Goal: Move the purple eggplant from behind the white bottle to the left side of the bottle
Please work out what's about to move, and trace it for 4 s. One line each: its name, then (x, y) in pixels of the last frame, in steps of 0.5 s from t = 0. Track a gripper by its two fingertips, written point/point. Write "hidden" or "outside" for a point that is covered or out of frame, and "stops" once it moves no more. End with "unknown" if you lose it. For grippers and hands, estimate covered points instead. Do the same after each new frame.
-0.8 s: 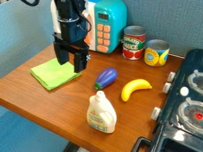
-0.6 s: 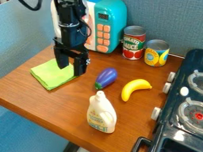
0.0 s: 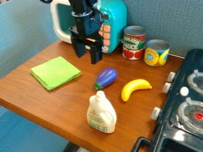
purple eggplant: (106, 78) (106, 78) (105, 78) (105, 78) (108, 74) (82, 78) (69, 90) (65, 97) (65, 97)
black robot gripper: (82, 56)/(95, 63) (95, 68)/(108, 74) (98, 75)/(110, 82) (99, 79)/(110, 85) (102, 76)/(111, 82) (75, 82)/(86, 88) (62, 93)/(72, 99) (57, 99)/(68, 107) (55, 95)/(68, 104)

